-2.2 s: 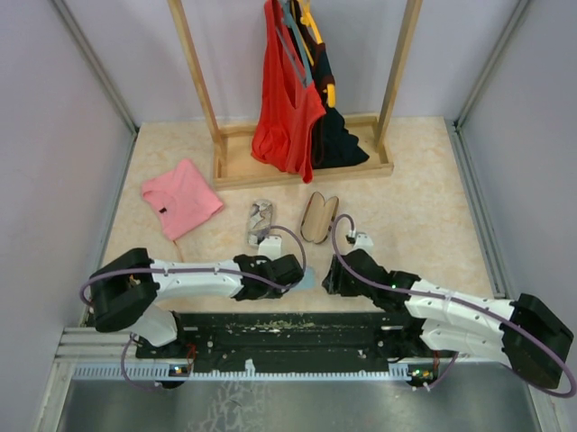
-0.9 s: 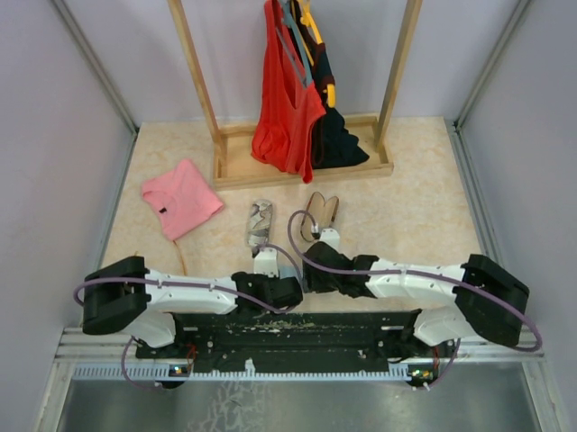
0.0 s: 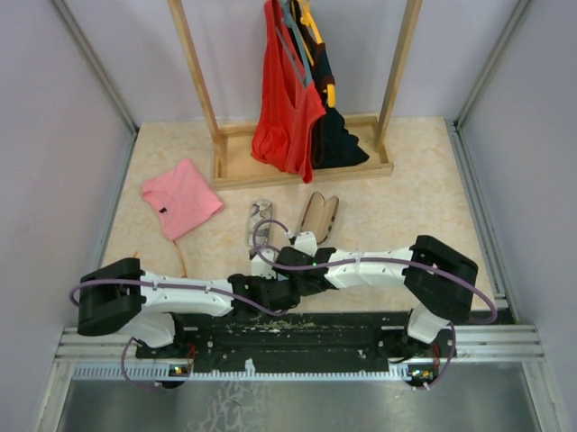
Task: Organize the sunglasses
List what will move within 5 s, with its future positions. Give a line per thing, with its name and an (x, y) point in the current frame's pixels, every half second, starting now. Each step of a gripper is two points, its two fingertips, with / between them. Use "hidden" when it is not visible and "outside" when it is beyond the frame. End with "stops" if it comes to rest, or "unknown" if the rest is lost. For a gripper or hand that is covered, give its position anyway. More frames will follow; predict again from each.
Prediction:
light blue cleaning cloth: (290, 282) (290, 282) (291, 282) (294, 287) (295, 303) (299, 290) (301, 281) stops
robot's left gripper: (273, 299)/(273, 299) (273, 299)/(273, 299) (278, 292)/(278, 292) (280, 278)/(280, 278) (281, 295)/(281, 295) (275, 278)/(275, 278) (278, 269)/(278, 269) (281, 267)/(281, 267) (285, 279)/(285, 279) (286, 283)/(286, 283) (285, 286)/(285, 286)
robot's right gripper: (303, 289)/(312, 287) (305, 287)/(306, 287) (300, 282)/(301, 282) (309, 282)/(309, 282) (311, 295)/(311, 295) (314, 277)/(314, 277) (314, 261)/(314, 261) (317, 261)/(318, 261) (322, 271)/(323, 271) (323, 275)/(323, 275) (323, 277)/(323, 277)

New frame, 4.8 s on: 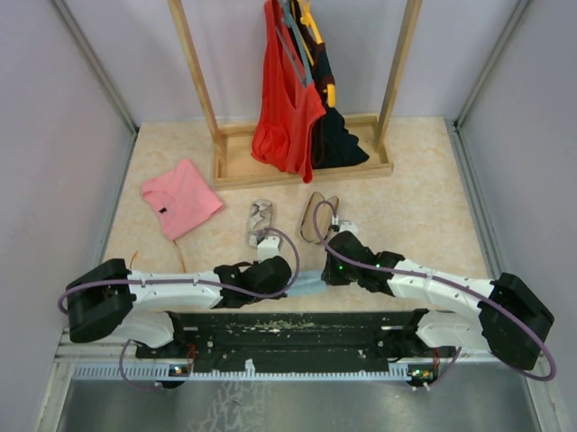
robot's left gripper: (286, 285)/(286, 285) (286, 286)/(286, 286) (286, 288)/(286, 288) (274, 291)/(286, 292) (263, 277)/(278, 278) (270, 274)/(280, 275) (275, 277)/(282, 277) (282, 275)/(282, 275) (282, 268)/(282, 268) (274, 267)/(275, 267) (271, 263)/(271, 263)
robot's right gripper: (323, 276)/(323, 276) (324, 282)/(324, 282) (324, 285)/(325, 285) (326, 284)/(333, 284) (328, 271)/(336, 270) (319, 274)/(322, 273) (317, 275)/(320, 274) (318, 275)/(320, 275) (317, 271)/(318, 271) (321, 264)/(323, 263) (307, 265)/(308, 265)

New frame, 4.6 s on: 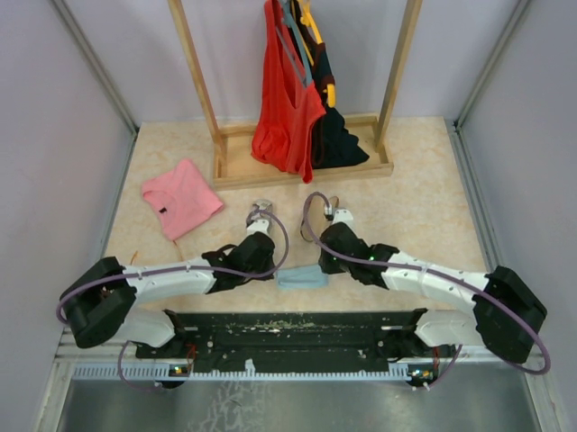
robot's left gripper: (270, 267)/(274, 267) (277, 264)/(277, 264) (283, 274)/(283, 274) (282, 273)/(282, 273) (282, 271)/(282, 271) (278, 261)/(283, 262) (275, 269)/(284, 270) (280, 270)/(280, 270) (282, 263)/(282, 263) (274, 260)/(279, 261) (266, 249)/(279, 249)
robot's right gripper: (320, 261)/(322, 261) (301, 270)/(302, 270) (287, 275)/(287, 275) (284, 280)/(285, 280) (284, 282)/(284, 282) (317, 264)/(319, 264) (326, 268)/(328, 268) (326, 268)/(329, 268) (327, 270)/(330, 270) (327, 270)/(330, 270) (330, 265)/(338, 265)

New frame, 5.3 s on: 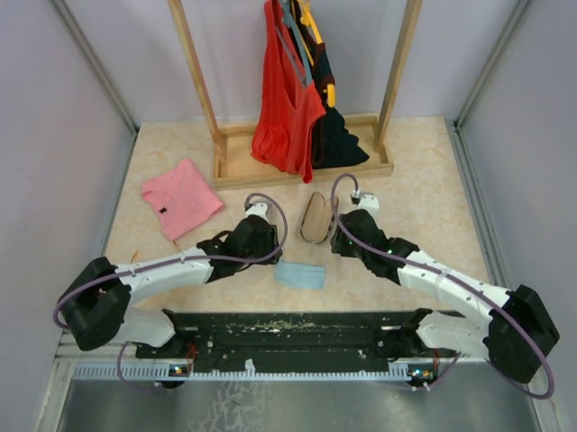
open tan glasses case: (318, 218) (318, 218) (321, 219) (322, 220) (322, 220) (322, 220) (322, 221) (316, 218) (309, 221) stops
robot's left gripper: (269, 250)/(280, 251) (267, 244)/(278, 245) (260, 246)/(272, 247) (257, 246)/(268, 246) (254, 245)/(265, 245) stops
robot's right gripper: (331, 241)/(341, 241) (320, 236)/(335, 237) (333, 229)/(341, 229) (349, 211)/(359, 211) (342, 211)/(360, 214) (333, 229)/(351, 234) (345, 232)/(352, 234) (346, 226)/(347, 226) (334, 221)/(335, 221) (332, 221)/(336, 219) (334, 213)/(346, 208)

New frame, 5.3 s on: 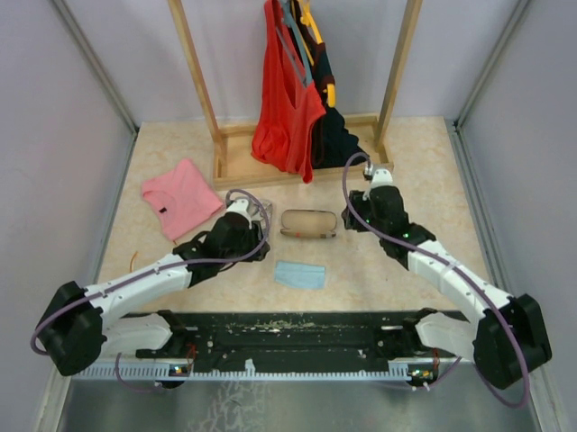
robot's left gripper: (255, 246)/(268, 247) (256, 253)/(270, 254) (247, 242)/(274, 244) (251, 237)/(277, 239) (261, 255)/(282, 259) (265, 258)/(283, 262) (275, 261)/(287, 264) (277, 261)/(285, 263) (280, 266)/(285, 267) (281, 267)/(281, 267) (280, 266)/(280, 266)
robot's right gripper: (343, 213)/(356, 212) (328, 256)/(344, 256) (330, 263)/(346, 263) (328, 268)/(344, 268) (320, 274)/(336, 273) (318, 274)/(332, 273) (324, 269)/(335, 270) (325, 269)/(336, 269) (327, 269)/(338, 270) (322, 270)/(336, 271) (319, 266)/(331, 267)

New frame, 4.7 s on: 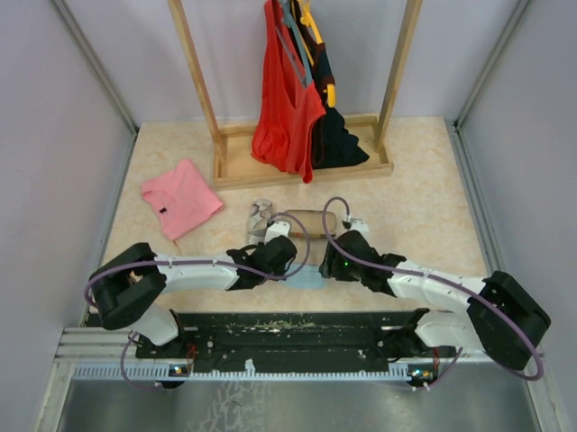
robot's right gripper: (320, 268)/(336, 270) (318, 267)/(329, 269) (310, 261)/(320, 264) (317, 263)/(327, 266) (319, 260)/(331, 260) (306, 254)/(317, 253) (303, 259)/(312, 257) (303, 262)/(311, 261) (304, 264)/(311, 263) (309, 265)/(319, 264) (310, 264)/(317, 263)

